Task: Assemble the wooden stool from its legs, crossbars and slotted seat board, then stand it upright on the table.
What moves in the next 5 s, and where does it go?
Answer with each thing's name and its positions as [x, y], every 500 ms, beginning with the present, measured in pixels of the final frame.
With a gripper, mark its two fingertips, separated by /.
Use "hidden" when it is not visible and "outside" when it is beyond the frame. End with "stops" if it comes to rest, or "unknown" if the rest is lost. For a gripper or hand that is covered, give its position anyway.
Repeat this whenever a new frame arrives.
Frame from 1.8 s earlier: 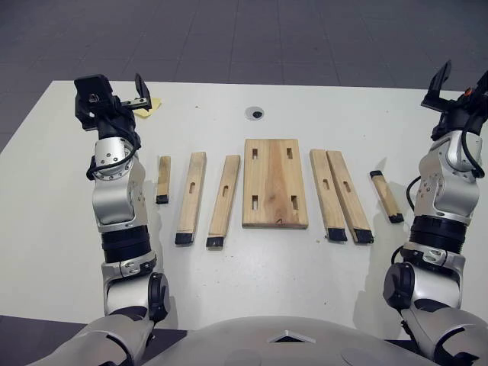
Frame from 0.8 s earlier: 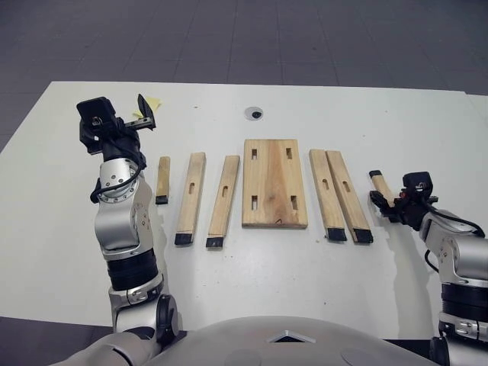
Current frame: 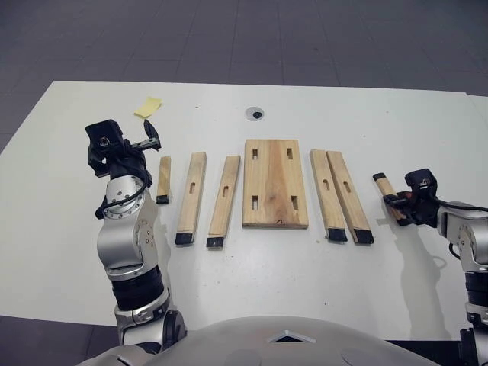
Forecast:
short wooden crossbar with two black ends: [391, 199] [361, 83] [323, 92] [292, 100] [293, 102] [292, 104] [260, 121] [221, 142] [182, 164] [174, 172] [176, 168]
left gripper: [91, 136]/[146, 120] [201, 67]/[244, 54] [245, 65]/[283, 54] [282, 64]/[311, 57] [289, 72]/[301, 70] [285, 73]/[294, 75] [250, 91]/[259, 94] [208, 113]/[217, 117] [165, 134]/[175, 140] [156, 148]/[166, 153] [158, 143]/[169, 148]
right gripper: [384, 197]/[398, 193] [352, 88]/[371, 77] [314, 98]/[332, 86] [284, 107]/[301, 94] [286, 112]/[302, 99] [287, 125]/[305, 112] [299, 131]/[325, 123] [313, 136]/[349, 133] [327, 141]/[373, 143] stops

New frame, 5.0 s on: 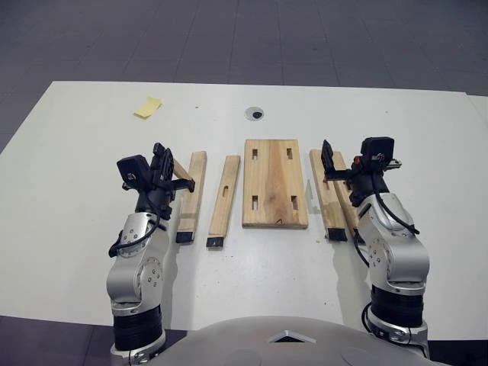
short wooden crossbar with two black ends: [176, 168] [179, 176] [181, 177] [180, 175] [186, 175] [183, 175] [180, 175] [179, 175] [180, 175] [185, 175] [186, 175]
left gripper: [158, 143]/[169, 148] [161, 153]/[172, 158] [168, 156]/[178, 161] [172, 188]/[193, 187] [161, 130]/[194, 132] [149, 89]/[192, 89] [141, 67]/[192, 65] [150, 108]/[200, 108] [147, 108]/[196, 107] [148, 113]/[199, 114] [151, 124]/[199, 125]
right gripper: [326, 140]/[374, 142] [326, 139]/[374, 142] [324, 139]/[373, 140] [327, 130]/[376, 131] [329, 125]/[378, 127] [329, 131]/[376, 133] [327, 135]/[374, 138] [325, 135]/[372, 139] [325, 137]/[371, 140] [325, 137]/[371, 141] [324, 140]/[369, 143]

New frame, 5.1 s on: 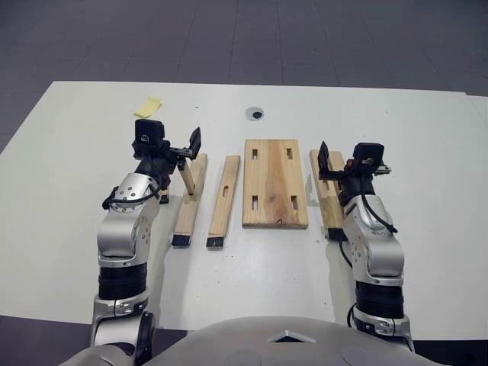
short wooden crossbar with two black ends: [186, 175] [186, 175] [188, 175] [187, 175] [185, 174] [186, 160] [201, 96] [217, 32] [251, 32] [264, 49] [268, 61]
slotted wooden leg with black end: [191, 200] [191, 200] [191, 200] [191, 200] [190, 200] [194, 188] [216, 127] [237, 66] [269, 63] [280, 77] [283, 86]
left gripper: [151, 126]/[199, 127] [140, 79]/[191, 79] [162, 94]/[211, 97] [164, 108]/[213, 115] [160, 158]/[205, 167] [166, 206]/[201, 216] [187, 153]/[217, 164] [208, 101]/[233, 112] [230, 96]/[254, 112] [237, 107]/[260, 124] [241, 115]/[262, 133]
right gripper: [323, 141]/[368, 144] [322, 143]/[366, 146] [321, 140]/[364, 142] [328, 143]/[371, 146] [335, 150]/[378, 154] [338, 142]/[379, 147] [338, 77]/[367, 80] [338, 13]/[355, 13] [310, 0]/[323, 0] [303, 6]/[314, 12] [308, 25]/[320, 30]

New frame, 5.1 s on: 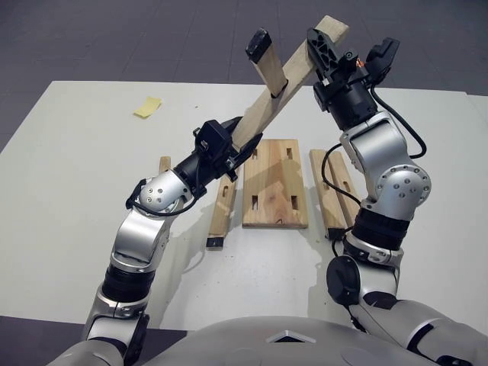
short wooden crossbar with two black ends: [268, 63] [291, 54] [310, 47] [316, 45] [324, 67] [326, 116] [319, 139] [307, 145] [297, 152] [291, 157] [294, 156]
slotted wooden leg with black end: [284, 88] [319, 74] [348, 62] [353, 61] [359, 80] [360, 125] [356, 143] [348, 142] [339, 143] [333, 145] [335, 145]
wooden seat board with four slots: [274, 183] [274, 183] [275, 181] [278, 172] stops
left gripper: [242, 117]/[262, 134] [253, 154]/[266, 191] [263, 183]/[269, 234] [271, 174]/[272, 219] [270, 139]/[279, 177] [184, 90]/[216, 89] [154, 76]/[198, 64] [162, 84]/[209, 82] [171, 84]/[218, 84] [179, 101]/[225, 107] [220, 156]/[255, 178]
right gripper: [310, 29]/[321, 34] [350, 15]/[360, 23] [383, 4]/[393, 14] [389, 4]/[399, 14] [393, 29]/[403, 38] [388, 85]/[398, 93] [378, 106]/[390, 114] [365, 105]/[380, 112] [349, 109]/[366, 114] [338, 114]/[357, 117] [341, 113]/[359, 116]

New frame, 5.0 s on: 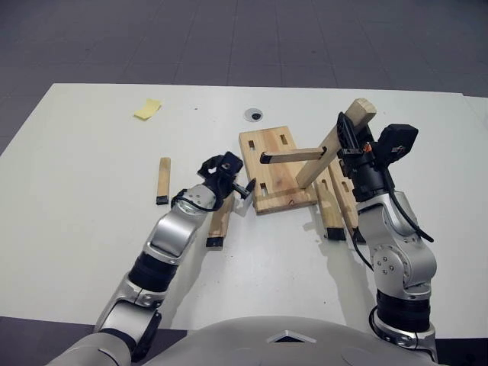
short wooden crossbar with two black ends: [294, 156] [294, 143] [269, 177] [268, 178] [267, 179] [267, 174] [267, 162] [280, 159] [286, 158] stops
slotted wooden leg with black end: [335, 145] [331, 143] [330, 141] [330, 141] [329, 140] stops
left gripper: [220, 156]/[255, 178] [273, 150]/[313, 179] [263, 165]/[299, 193] [266, 166]/[292, 186] [269, 167]/[285, 179] [272, 163]/[281, 171] [274, 153]/[279, 161] [285, 149]/[291, 157] [290, 148]/[295, 155] [291, 149]/[296, 156] [295, 146]/[300, 154]
right gripper: [341, 113]/[359, 116] [336, 109]/[355, 112] [334, 108]/[352, 111] [333, 108]/[352, 111] [333, 108]/[351, 111] [332, 107]/[350, 110] [330, 107]/[348, 110] stops

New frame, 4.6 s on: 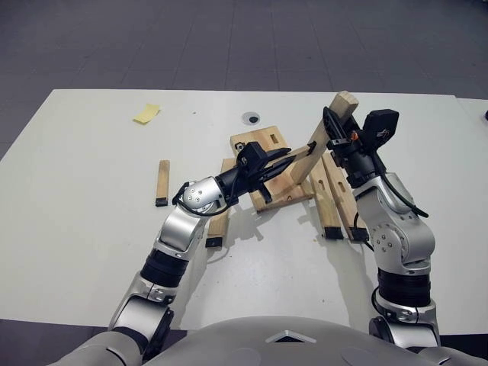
short wooden crossbar with two black ends: [285, 159] [289, 156] [293, 154] [297, 151] [311, 141] [314, 137] [314, 135] stops
slotted wooden leg with black end: [324, 140] [327, 137] [331, 135] [335, 132] [345, 124] [346, 119] [345, 116] stops
wooden seat board with four slots: [271, 169] [274, 167] [276, 165] [279, 163] [283, 158] [283, 155] [281, 154] stops
slotted wooden leg with black end: [323, 195] [326, 196] [329, 196] [333, 196] [339, 193] [342, 192] stops
slotted wooden leg with black end: [345, 197] [347, 197] [349, 197] [350, 197] [357, 198] stops
left gripper: [291, 149]/[296, 156] [296, 146]/[301, 153] [300, 143]/[305, 150] [304, 141]/[307, 149] [319, 131]/[323, 139] [322, 126]/[326, 134] [320, 123]/[325, 131] [319, 120]/[325, 129] [316, 120]/[329, 136] [308, 106]/[332, 136] [263, 75]/[301, 109]
right gripper: [325, 107]/[344, 109] [329, 105]/[347, 107] [332, 104]/[352, 105] [336, 102]/[358, 103] [283, 174]/[300, 167] [302, 158]/[327, 150] [342, 115]/[380, 109] [374, 81]/[421, 77] [369, 85]/[418, 83] [362, 95]/[411, 92] [347, 124]/[391, 112]

